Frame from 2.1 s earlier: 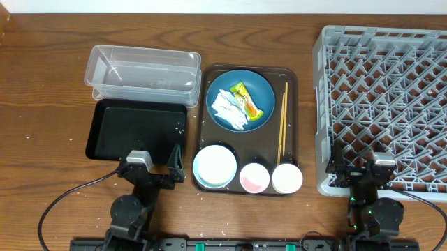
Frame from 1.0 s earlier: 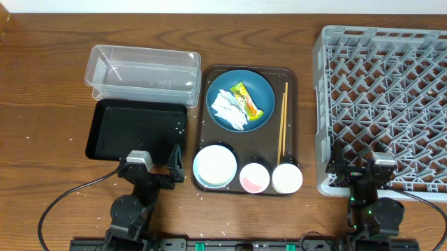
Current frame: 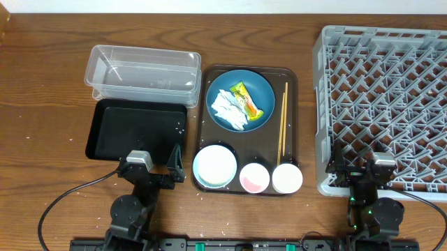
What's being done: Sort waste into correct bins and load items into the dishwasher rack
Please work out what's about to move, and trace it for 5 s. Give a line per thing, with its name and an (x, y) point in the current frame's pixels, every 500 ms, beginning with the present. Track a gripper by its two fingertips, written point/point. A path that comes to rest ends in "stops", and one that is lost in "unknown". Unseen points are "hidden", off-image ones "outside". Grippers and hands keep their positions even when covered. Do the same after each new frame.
pink cup: (254, 178) (254, 178) (254, 178) (254, 178) (254, 178) (254, 178) (254, 178) (253, 174) (250, 157) (251, 138) (270, 124)
robot's left gripper: (144, 144)/(177, 145) (144, 144)/(177, 145) (144, 144)/(177, 145) (141, 137)/(174, 139) (150, 121)/(186, 121) (181, 128)/(212, 128) (224, 161)/(249, 172) (237, 173)/(243, 176) (232, 144)/(233, 145) (242, 121)/(242, 121) (243, 125)/(243, 125)
robot's right gripper: (337, 141)/(375, 143) (337, 141)/(375, 143) (337, 141)/(375, 143) (329, 142)/(366, 141) (330, 145)/(368, 143) (326, 121)/(361, 125) (324, 122)/(357, 128) (323, 125)/(356, 132) (323, 124)/(356, 130) (286, 131)/(299, 103) (253, 138)/(254, 117)

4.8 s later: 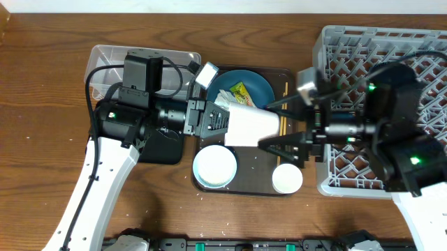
pink cup: (251, 126) (297, 121) (342, 115) (368, 134) (370, 147) (367, 149) stops
pale green cup: (287, 178) (287, 178) (287, 178) (287, 178) (287, 178) (287, 178) (282, 170) (258, 127) (247, 120) (246, 120) (247, 113)
robot's left gripper: (243, 125)/(244, 125) (241, 122)/(245, 123) (233, 116)/(240, 115) (232, 117)/(240, 115) (236, 120)/(247, 119) (249, 153)/(280, 167) (265, 173)/(273, 179) (248, 126)/(249, 127) (241, 112)/(242, 112) (242, 115)/(242, 115) (243, 107)/(243, 107)
robot's right gripper: (259, 142)/(262, 111) (253, 138)/(255, 118) (333, 117)/(349, 115) (382, 135)/(401, 150) (364, 132)/(387, 151) (369, 123)/(397, 144) (366, 125)/(394, 145) (357, 124)/(384, 138) (286, 129)/(297, 106) (253, 144)/(257, 116) (253, 140)/(257, 107)

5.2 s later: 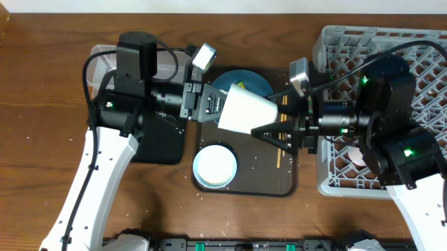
pale green cup: (247, 111) (261, 105) (383, 133) (409, 149) (404, 153) stops
light blue bowl: (214, 167) (214, 167) (214, 167) (214, 167) (214, 167) (214, 167) (214, 167) (213, 163) (204, 143) (171, 116) (169, 117)
white rice: (216, 166) (216, 166) (216, 166) (216, 166) (216, 166) (216, 166) (216, 166) (214, 163) (203, 144) (165, 127) (158, 139)
robot's left gripper: (243, 108)/(243, 108) (241, 106)/(245, 104) (240, 103)/(245, 102) (240, 103)/(245, 102) (239, 105)/(250, 102) (213, 152)/(244, 158) (229, 162)/(240, 165) (234, 166)/(234, 166) (217, 135)/(218, 135) (172, 104)/(172, 104) (162, 104)/(161, 104)
robot's right gripper: (253, 131)/(256, 107) (271, 122)/(276, 104) (392, 136)/(411, 151) (409, 143)/(425, 162) (396, 117)/(414, 142) (383, 111)/(409, 131) stops

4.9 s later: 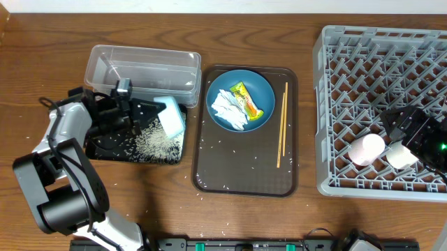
light blue bowl: (170, 117) (166, 115) (167, 118) (175, 125) (195, 141) hidden (228, 158) stops
yellow snack wrapper: (247, 100) (247, 100) (247, 100) (247, 100) (247, 100) (247, 100) (247, 100) (247, 100) (247, 100) hidden (182, 117)
robot's left gripper: (165, 105)/(165, 105) (161, 104)/(161, 104) (162, 108)/(162, 107) (173, 118)/(173, 118) (209, 144)/(210, 144) (243, 157)/(248, 159) (255, 116)/(280, 126) (241, 92)/(262, 99) (248, 104)/(253, 106) (236, 93)/(237, 93) (181, 112)/(182, 112)

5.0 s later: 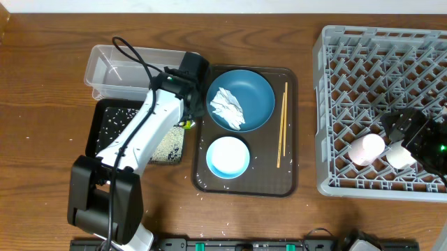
yellow snack wrapper: (182, 117) (176, 81) (174, 79) (174, 81) (174, 81) (174, 81) hidden (174, 81) stops
crumpled white napkin: (228, 109) (228, 109) (228, 109) (228, 109) (230, 99) (192, 84) hidden (171, 77) stops
robot's left gripper: (181, 112)/(182, 112) (169, 56)/(171, 55) (189, 68)/(209, 63) (218, 100)/(236, 103) (234, 99)/(235, 99) (173, 58)/(189, 56) (173, 66)/(203, 63) (221, 128)/(244, 136) (244, 150)/(265, 160) (212, 123)/(241, 130) (179, 122)/(219, 132)
robot's right gripper: (383, 117)/(409, 138) (383, 116)/(409, 138) (383, 117)/(410, 138) (383, 117)/(408, 139) (383, 118)/(408, 140) (383, 118)/(407, 140) (380, 118)/(403, 139) (377, 118)/(400, 140) (373, 121)/(397, 141) (359, 122)/(389, 139) (359, 122)/(389, 139)

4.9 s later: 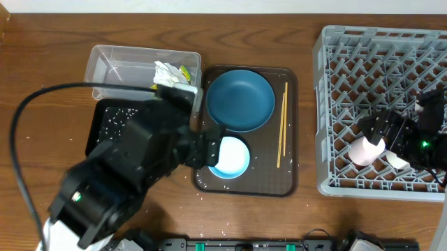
light blue bowl: (228, 158) (228, 158) (228, 158) (228, 158) (228, 158) (228, 158) (228, 158) (228, 158) (248, 146) (274, 132) (294, 120)
robot's left gripper: (182, 122)/(220, 131) (163, 108)/(207, 117) (129, 118)/(170, 119) (141, 141)/(177, 144) (148, 144)/(181, 148) stops
robot's right gripper: (359, 122)/(389, 139) (359, 122)/(389, 139) (359, 122)/(389, 139) (359, 122)/(389, 139) (359, 122)/(389, 139) (359, 122)/(389, 139) (335, 114)/(366, 124) (250, 116)/(277, 112) (238, 150)/(252, 150) (254, 144)/(254, 144) (354, 116)/(354, 116)

